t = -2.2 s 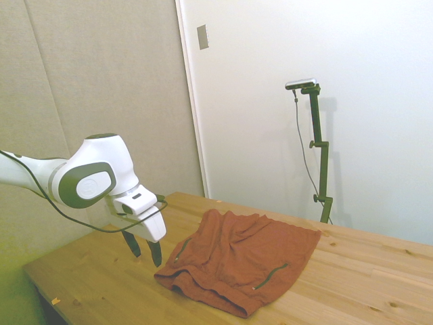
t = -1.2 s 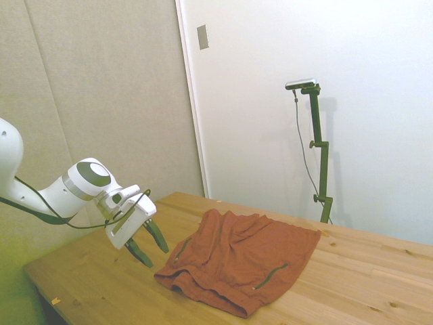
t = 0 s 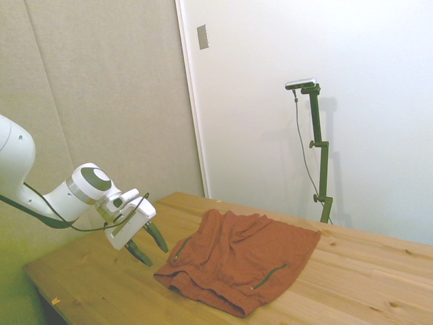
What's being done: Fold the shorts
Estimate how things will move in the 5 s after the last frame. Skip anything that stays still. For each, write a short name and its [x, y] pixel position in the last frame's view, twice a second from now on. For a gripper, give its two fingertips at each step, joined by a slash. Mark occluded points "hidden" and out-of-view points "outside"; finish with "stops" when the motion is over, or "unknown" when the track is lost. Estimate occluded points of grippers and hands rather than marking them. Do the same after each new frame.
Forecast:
rust-orange shorts: [240, 261] [240, 261] [241, 261] [242, 261] [243, 261] [243, 260] [243, 260] [245, 259] [248, 262] [249, 263] [251, 264]
gripper: [165, 250]/[151, 262] [169, 257]/[154, 269] [179, 262]/[164, 274] [177, 265]/[164, 275] [176, 273]/[168, 279] [173, 277]/[171, 279] [169, 260]/[169, 260] [183, 235]/[183, 235] [218, 239]/[218, 239] [254, 308]/[254, 308] [263, 306]/[256, 303]

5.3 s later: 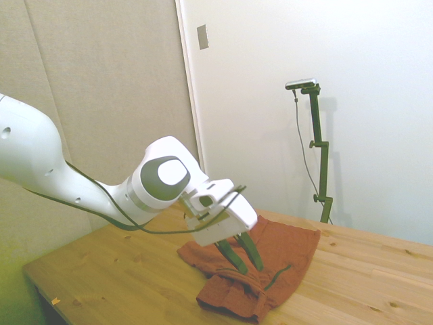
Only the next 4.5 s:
rust-orange shorts: [252, 265] [252, 265] [252, 265] [252, 265] [253, 264] [254, 264] [256, 264] [258, 264] [261, 265] [265, 266]
gripper: [255, 261]/[243, 264] [200, 232]/[187, 247] [190, 238]/[176, 254] [211, 238]/[197, 252] [208, 237]/[196, 249] [203, 243]/[198, 247] [203, 242]/[202, 242] [249, 216]/[249, 216] [294, 217]/[294, 217] [318, 218]/[317, 218]

